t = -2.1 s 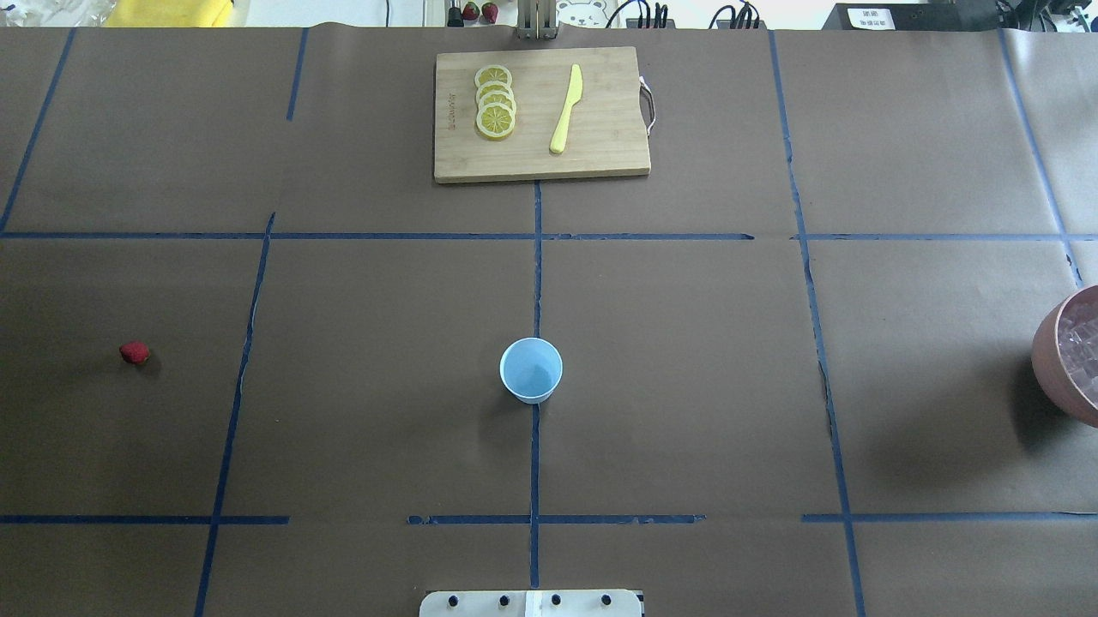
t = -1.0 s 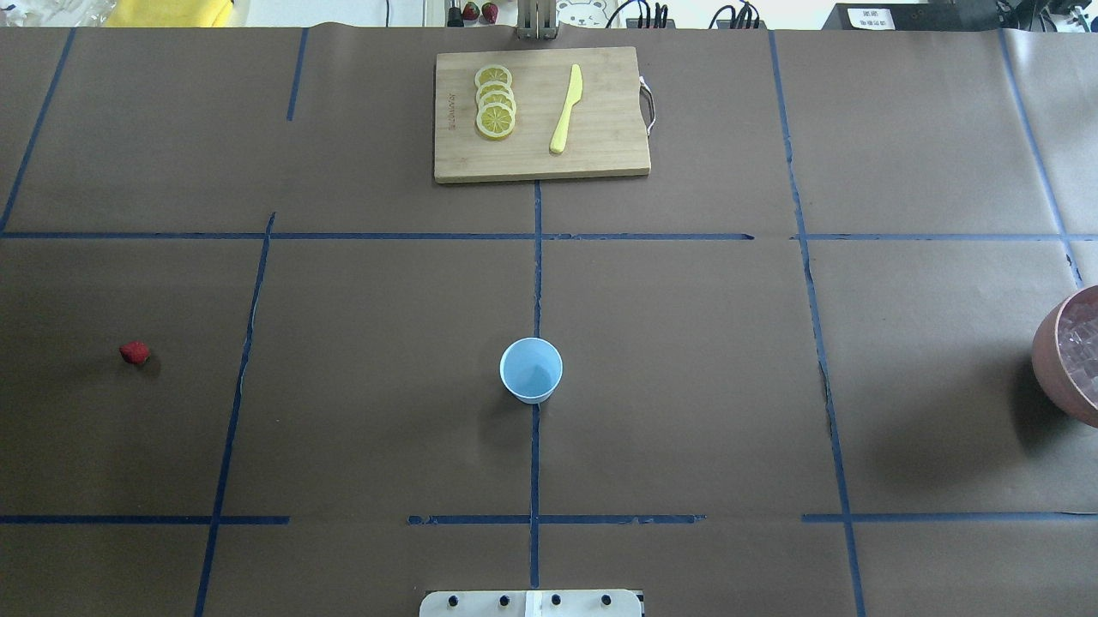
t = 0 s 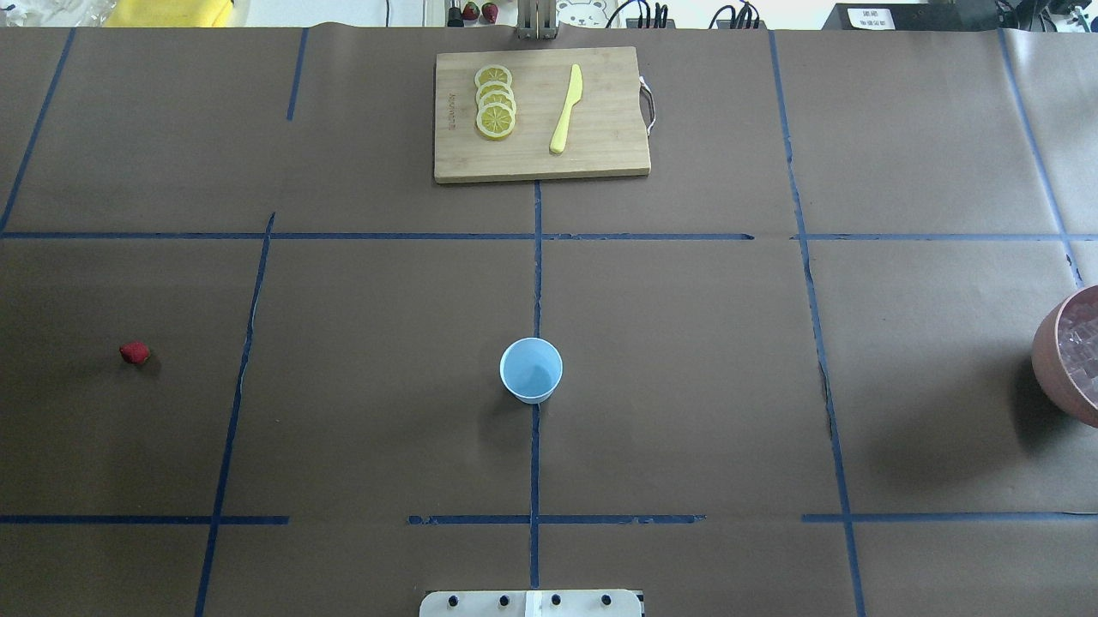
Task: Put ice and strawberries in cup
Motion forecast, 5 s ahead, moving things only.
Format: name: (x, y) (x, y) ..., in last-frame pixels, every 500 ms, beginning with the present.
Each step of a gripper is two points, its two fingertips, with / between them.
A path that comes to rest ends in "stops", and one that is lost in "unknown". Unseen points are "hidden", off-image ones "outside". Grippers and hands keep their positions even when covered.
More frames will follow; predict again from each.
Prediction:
clear ice cube: hidden hidden hidden hidden (916, 168) (743, 235) (625, 296) (579, 328) (552, 348) (527, 367) (531, 372)
robot's right gripper: outside outside outside outside (964, 178)/(981, 174) (720, 236)/(739, 234) (579, 322)/(598, 320) (541, 364)/(560, 361) (521, 367)/(540, 364) stops

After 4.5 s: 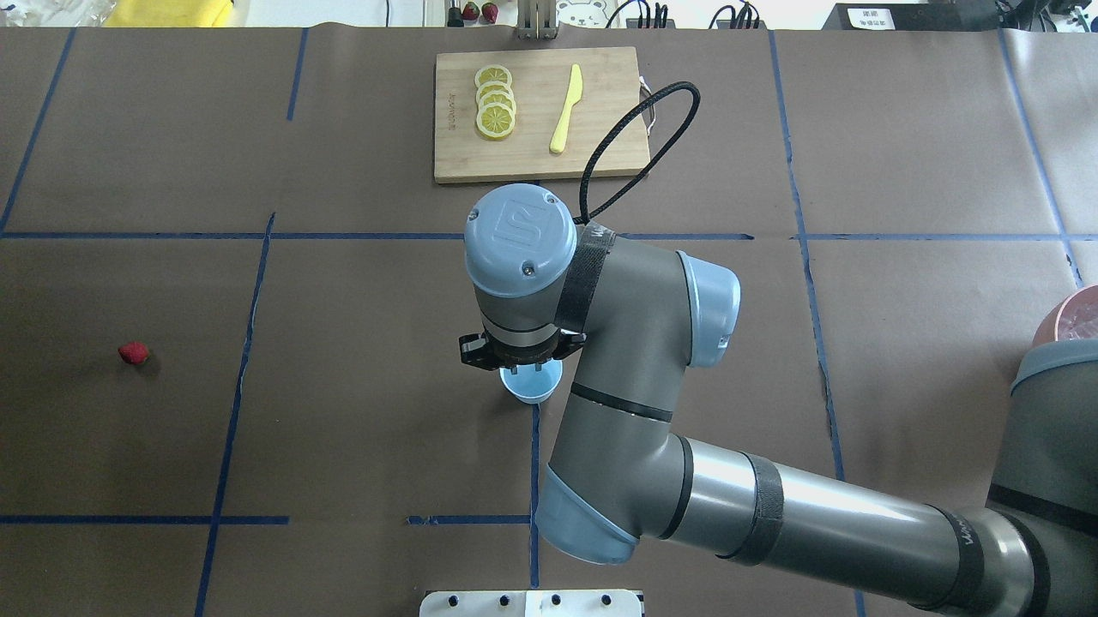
robot's right gripper: (517, 365)/(536, 362) (517, 367)/(538, 364) (503, 369)/(549, 362) (492, 356)/(565, 345) (559, 290)/(638, 286) (758, 237)/(840, 233) (943, 264)/(1021, 250) (1072, 317)/outside (1092, 346)/outside (1096, 367)/outside outside

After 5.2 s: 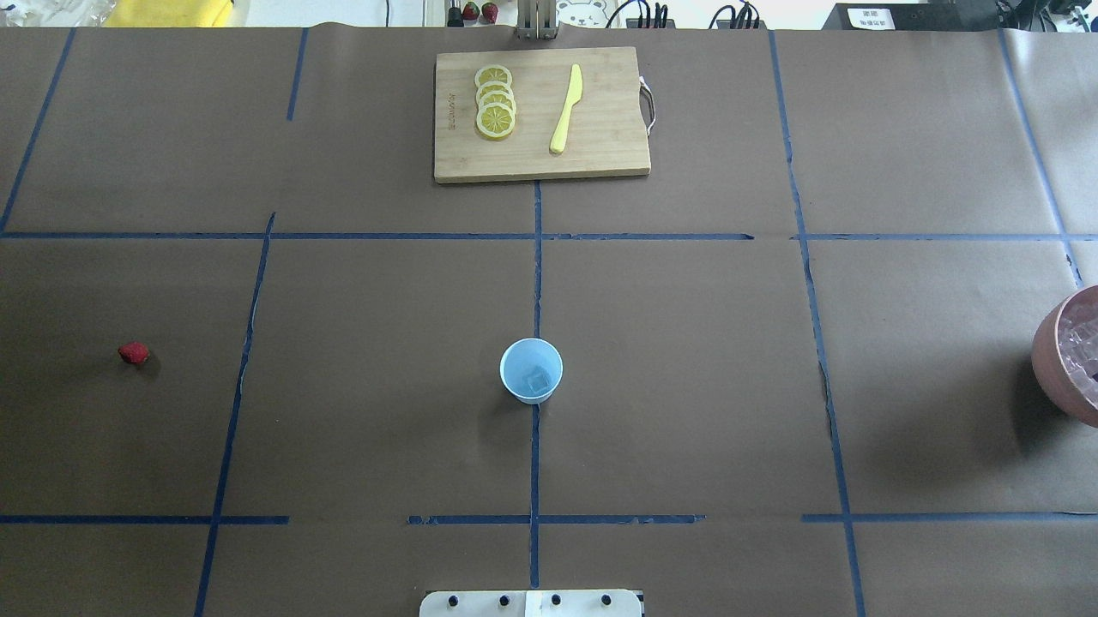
robot's right gripper: outside (1096, 387)/outside outside outside outside outside outside outside (1027, 274)/(1045, 265) (810, 257)/(830, 252) (632, 331)/(653, 328)

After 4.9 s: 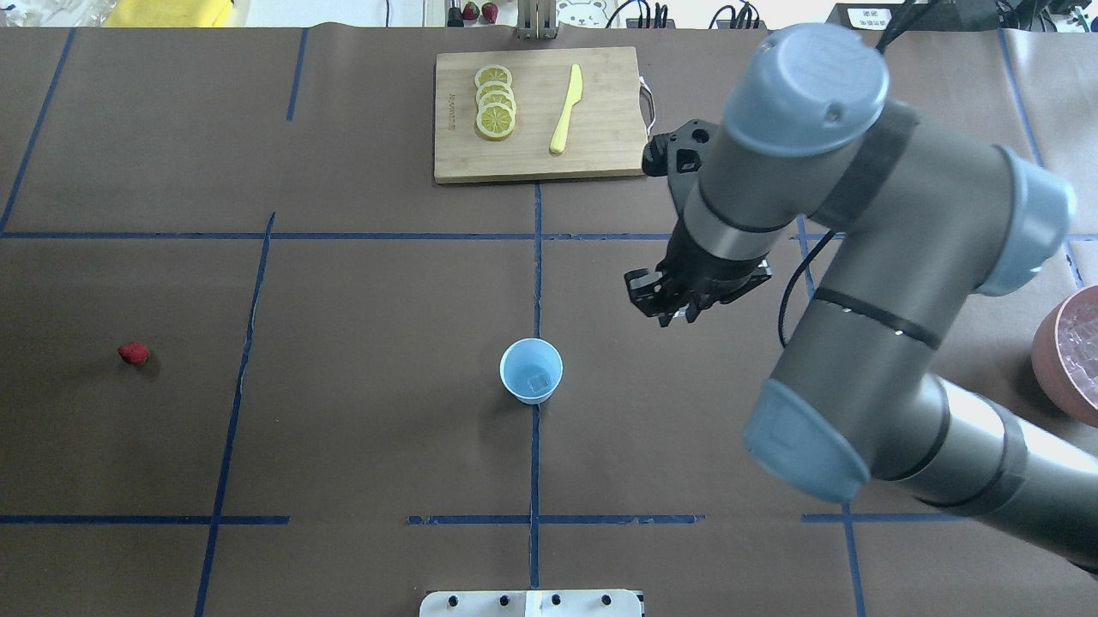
clear ice cube: (679, 314) (590, 348) (528, 374) stops
robot's right gripper: (665, 317)/(686, 313) (543, 364)/(563, 362) (519, 374)/(538, 372) (519, 377)/(538, 374) (512, 377)/(545, 372) (507, 372)/(548, 367) (538, 323)/(615, 318) (723, 291)/(803, 277) (930, 293)/(1010, 268) (1047, 336)/outside outside

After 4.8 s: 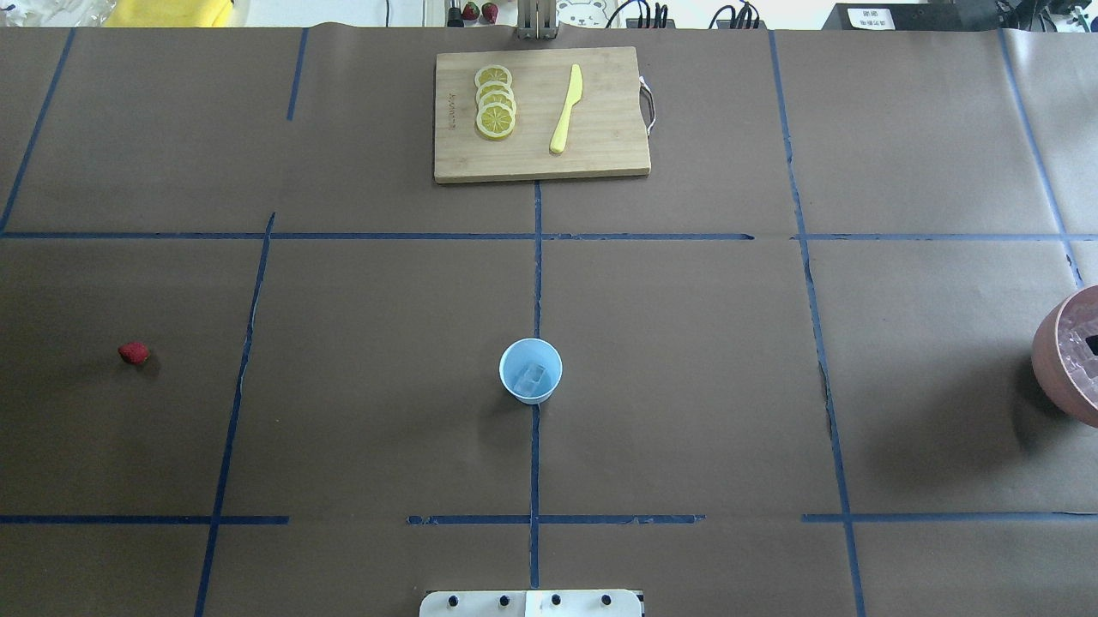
clear ice cube: hidden hidden hidden hidden hidden hidden hidden hidden hidden (1086, 273) (968, 220)
robot's right gripper: (1096, 348)/outside outside outside outside outside outside outside outside outside outside (968, 229)/(984, 223)

